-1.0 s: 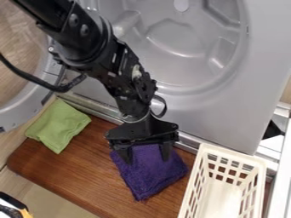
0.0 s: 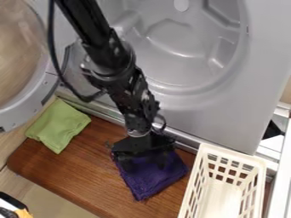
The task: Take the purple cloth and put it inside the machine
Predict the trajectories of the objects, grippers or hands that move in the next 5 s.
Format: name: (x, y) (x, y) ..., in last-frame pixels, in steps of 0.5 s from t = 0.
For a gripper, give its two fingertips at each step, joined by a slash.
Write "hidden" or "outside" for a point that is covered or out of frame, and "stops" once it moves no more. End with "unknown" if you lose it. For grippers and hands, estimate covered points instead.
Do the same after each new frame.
purple cloth: (149, 167) (150, 166) (150, 166) (149, 165) (151, 145) (154, 118) (157, 91) (161, 68) (170, 68) (174, 67) (174, 67)
black robot gripper: (128, 172)/(162, 168) (134, 172)/(164, 169) (139, 172)/(160, 170) (141, 168)/(150, 166) (146, 144)/(153, 142) (149, 117)/(157, 114) (151, 91)/(159, 88) (155, 70)/(162, 66) (164, 71)/(172, 68) (160, 76)/(176, 70) (148, 84)/(175, 73)

